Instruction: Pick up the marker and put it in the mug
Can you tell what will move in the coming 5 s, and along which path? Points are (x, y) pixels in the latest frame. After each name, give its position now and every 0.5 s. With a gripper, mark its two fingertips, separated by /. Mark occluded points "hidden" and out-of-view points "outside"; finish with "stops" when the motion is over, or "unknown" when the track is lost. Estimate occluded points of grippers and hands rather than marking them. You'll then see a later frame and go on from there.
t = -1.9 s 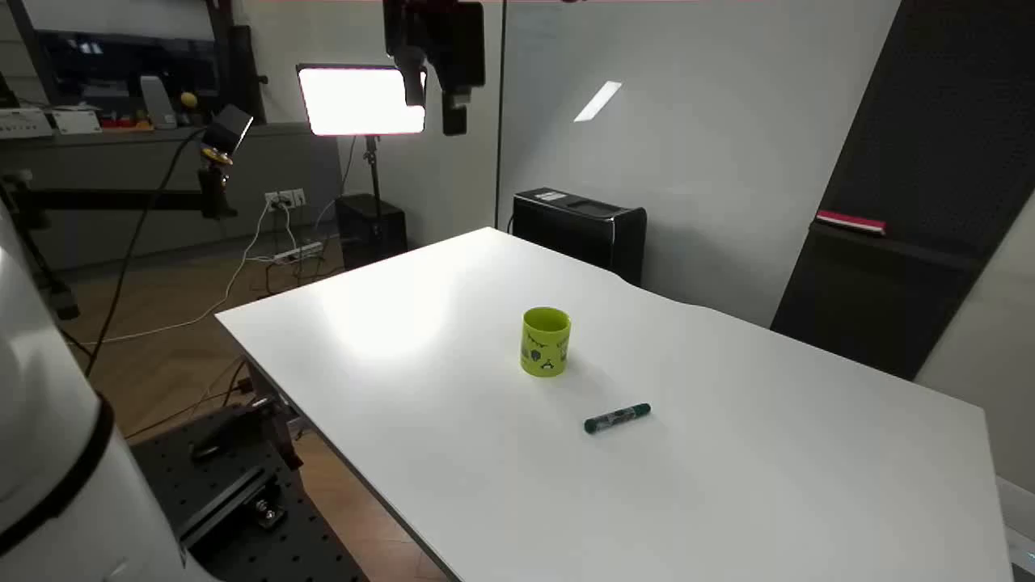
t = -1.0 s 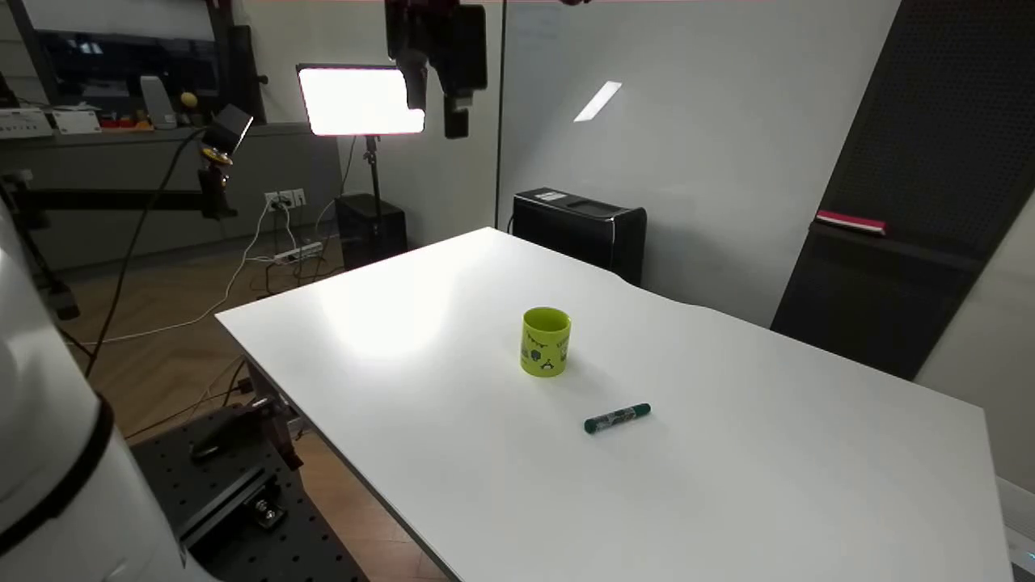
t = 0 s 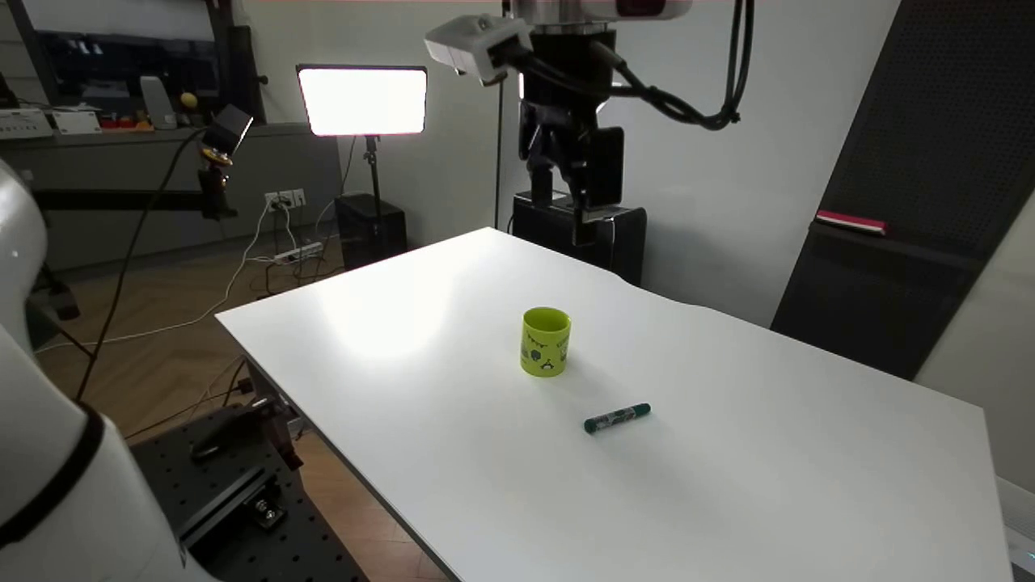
gripper: (583, 240)/(544, 206) (645, 298)/(604, 257) (687, 333)/(646, 293) (682, 324)/(643, 291) (666, 322)/(629, 292) (663, 348)/(627, 316) (663, 354)/(627, 322) (661, 358)/(626, 326) (650, 392)/(615, 358) (645, 412)/(611, 377) (641, 425)/(608, 389)

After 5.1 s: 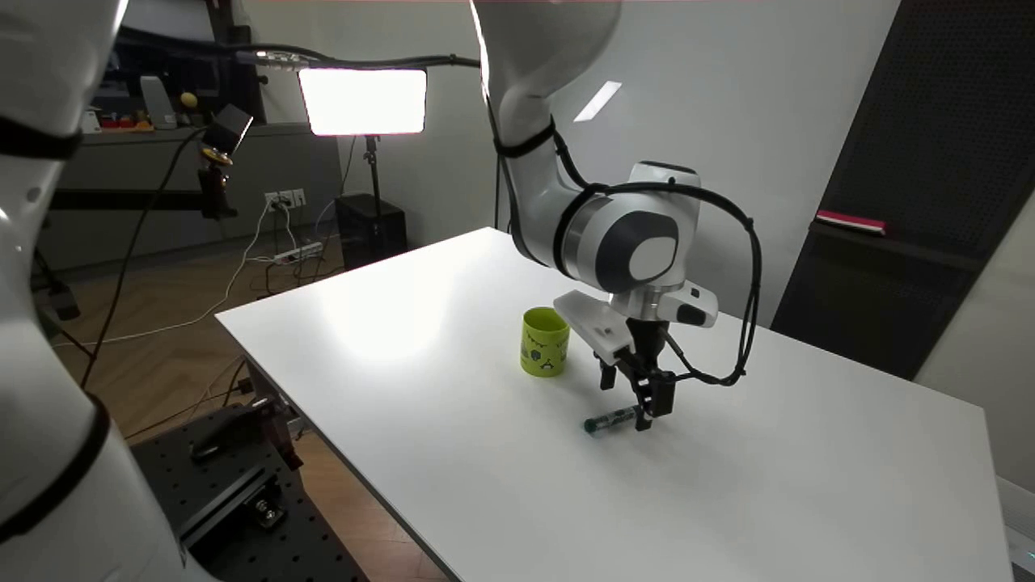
dark green marker: (618, 417) (618, 417) (618, 417) (618, 417) (618, 417) (619, 420) (637, 435) (638, 426) (627, 397) (615, 368) (591, 330)
gripper: (641, 426)/(608, 389) (636, 431)/(604, 394) (633, 433)/(602, 396) (630, 435)/(600, 397) (624, 445)/(595, 406) (620, 443)/(601, 418) (634, 447)/(627, 438) (639, 446)/(632, 437) (626, 411)/(620, 403) (610, 374)/(603, 367) (587, 336)/(581, 330)

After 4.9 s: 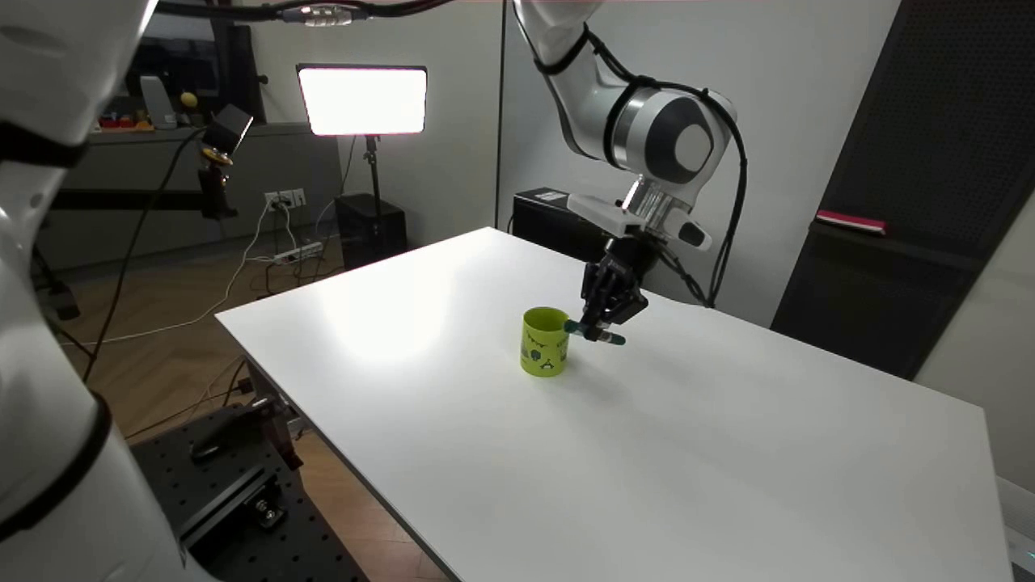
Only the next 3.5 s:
dark green marker: (595, 333) (566, 312) (553, 307) (542, 307) (535, 315) (533, 326) (535, 330) (542, 340)
gripper: (590, 340)/(584, 334) (562, 317)/(557, 310) (546, 311)/(541, 305) (539, 309)/(533, 303) (532, 321)/(527, 314) (529, 333)/(524, 327) (529, 338)/(523, 330) (539, 342)/(522, 319)

